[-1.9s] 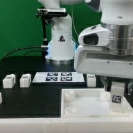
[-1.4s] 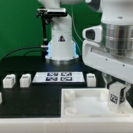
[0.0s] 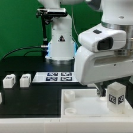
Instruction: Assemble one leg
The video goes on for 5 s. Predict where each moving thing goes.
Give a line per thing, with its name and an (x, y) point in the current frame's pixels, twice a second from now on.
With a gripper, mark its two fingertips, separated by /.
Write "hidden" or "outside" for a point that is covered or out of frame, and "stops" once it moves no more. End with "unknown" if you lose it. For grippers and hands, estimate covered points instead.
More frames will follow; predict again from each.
white table leg with tags: (116, 98) (115, 98) (118, 99) (119, 99) (118, 99) (117, 99) (117, 99) (116, 99) (116, 99) (117, 99) (118, 99)
gripper: (104, 95)/(127, 89) (109, 94)/(123, 91) (112, 93)/(124, 92) (114, 91)/(127, 94) (115, 90)/(126, 95) (105, 90)/(132, 96) (106, 95)/(132, 92) (107, 97)/(129, 90) (113, 95)/(123, 92) (113, 95)/(124, 93) (112, 93)/(124, 96)

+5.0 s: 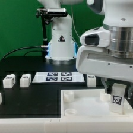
gripper: (112, 93)/(124, 96) (113, 92)/(123, 98) (110, 90)/outside (112, 95)/outside (110, 98)/(130, 92) (111, 101)/(123, 90) (114, 102)/(122, 90) (115, 99)/(121, 90) (117, 97)/(121, 92) (115, 96)/(124, 93) (114, 95)/(126, 96)

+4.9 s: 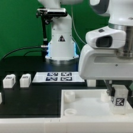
gripper: (114, 95)/(126, 95) (112, 94)/(124, 97) (112, 94)/(122, 98) (105, 95)/outside (108, 98)/outside (109, 100)/(130, 93) (115, 98)/(125, 95) (113, 97)/(125, 96) (112, 95)/(124, 99) (112, 93)/(120, 99) (108, 92)/(130, 102)

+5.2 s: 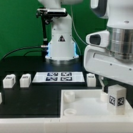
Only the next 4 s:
white table leg with tags: (117, 100) (116, 100) (116, 100) (116, 100) (117, 100) (117, 100) (118, 100) (113, 99) (113, 99)
white square tabletop: (95, 105) (95, 105) (95, 105) (95, 105) (95, 105) (95, 105) (95, 104) (91, 101) (91, 103)
gripper: (109, 93)/outside (107, 97)/outside (109, 99)/(130, 94) (112, 102)/(124, 92) (116, 99)/(122, 95) (115, 98)/(124, 96) (112, 97)/(125, 98) (108, 94)/(119, 98) (101, 92)/(120, 100)

